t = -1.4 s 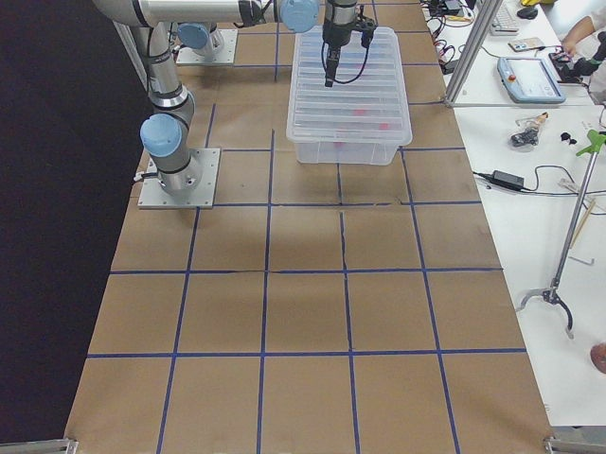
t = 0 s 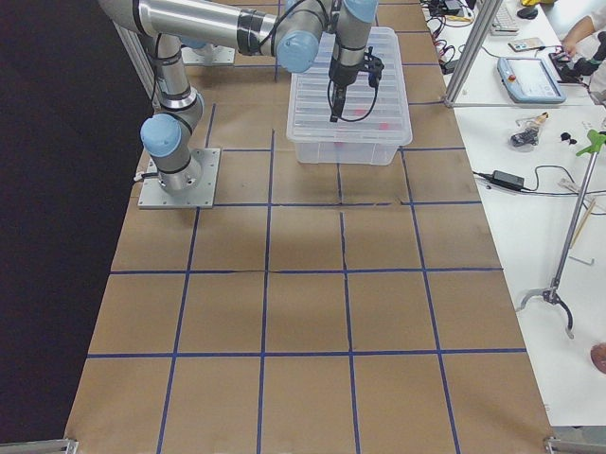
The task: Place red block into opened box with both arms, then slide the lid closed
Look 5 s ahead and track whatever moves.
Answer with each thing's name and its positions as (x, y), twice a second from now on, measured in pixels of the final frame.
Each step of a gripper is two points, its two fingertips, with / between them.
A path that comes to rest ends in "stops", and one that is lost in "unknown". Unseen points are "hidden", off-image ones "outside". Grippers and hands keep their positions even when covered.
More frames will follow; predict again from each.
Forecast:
clear plastic box lid: (348, 83) (348, 83) (348, 83) (348, 83) (348, 94) (348, 106) (348, 115) (348, 123) (348, 132) stops
robot's left gripper: outside outside outside outside outside outside outside outside outside (341, 11)/(322, 8) (343, 29)/(324, 27)
robot's right gripper: (335, 101)/(333, 122) (331, 125)/(330, 147) (330, 135)/(329, 156) (329, 140)/(328, 161) (328, 146)/(329, 168) (326, 161)/(329, 184) (325, 183)/(329, 206) (321, 195)/(326, 219) (331, 172)/(334, 196) (337, 113)/(336, 134) (336, 72)/(333, 91)

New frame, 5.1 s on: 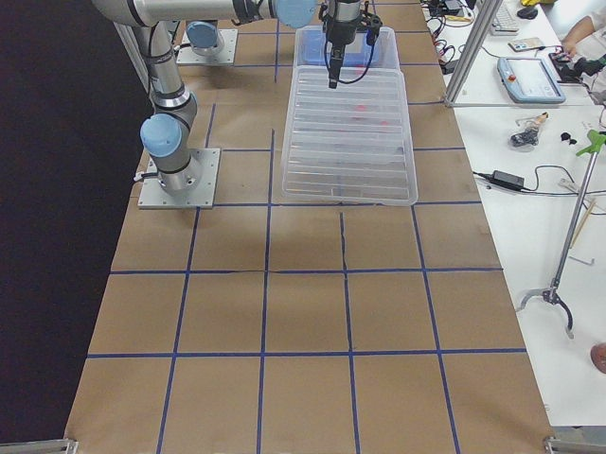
robot's left gripper: (342, 32)/(324, 30) (337, 44)/(319, 41) (334, 45)/(323, 44) (339, 36)/(332, 36) (345, 14)/(337, 14) (346, 13)/(337, 13) (343, 35)/(335, 35) (340, 57)/(332, 57) (337, 73)/(330, 73) (342, 75)/(327, 74) (349, 49)/(328, 49)
robot's right gripper: (336, 67)/(332, 86) (333, 62)/(329, 81) (333, 62)/(329, 81) (332, 62)/(328, 81) (332, 63)/(328, 81) (332, 63)/(328, 82) (332, 63)/(328, 82) (332, 63)/(328, 82) (332, 63)/(328, 82) (333, 65)/(329, 84) (337, 86)/(335, 106)

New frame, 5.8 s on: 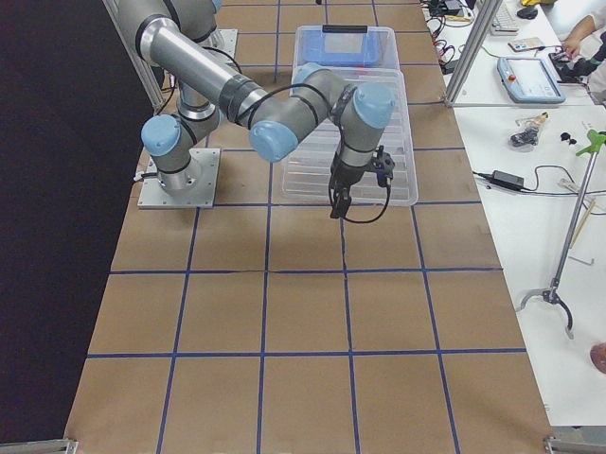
clear plastic box lid: (348, 133) (348, 133) (348, 133) (349, 128) (349, 119) (349, 109) (349, 97) (350, 92) stops
robot's left gripper: outside/(320, 5) outside outside outside stops
robot's right gripper: (334, 184)/(334, 211) (332, 218)/(329, 245) (323, 209)/(317, 235) (324, 196)/(319, 222) (322, 184)/(320, 209) (323, 170)/(324, 194) (327, 157)/(328, 180) (329, 147)/(331, 170) (328, 140)/(330, 163) (329, 124)/(331, 147) (329, 101)/(330, 122)

